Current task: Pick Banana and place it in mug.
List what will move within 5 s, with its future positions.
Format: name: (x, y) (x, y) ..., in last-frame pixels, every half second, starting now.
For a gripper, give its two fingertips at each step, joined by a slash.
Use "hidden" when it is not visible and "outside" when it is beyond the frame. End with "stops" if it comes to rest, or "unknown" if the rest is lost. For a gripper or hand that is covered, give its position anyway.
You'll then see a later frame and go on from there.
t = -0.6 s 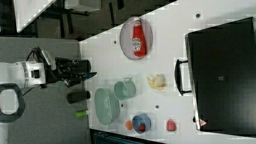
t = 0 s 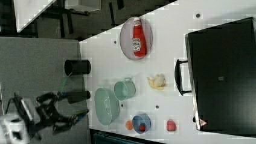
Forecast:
peeled toy banana: (157, 82) (157, 82) (157, 82) (158, 83) (149, 84) (136, 87) (123, 89) (100, 90) (98, 95) (102, 99) (115, 99)
robot gripper: (72, 93)/(89, 110) (114, 88)/(126, 102) (143, 84)/(152, 96) (152, 81)/(160, 92) (146, 81)/(154, 91) (131, 84)/(139, 92) (117, 87)/(125, 93) (94, 88)/(101, 93) (93, 93)/(99, 98) (98, 95)/(103, 101) (112, 95)/(117, 101)

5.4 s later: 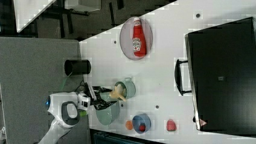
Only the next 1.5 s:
robot gripper: (112, 90)/(117, 101) (102, 87)/(107, 101) (88, 84)/(95, 101) (71, 82)/(81, 103)

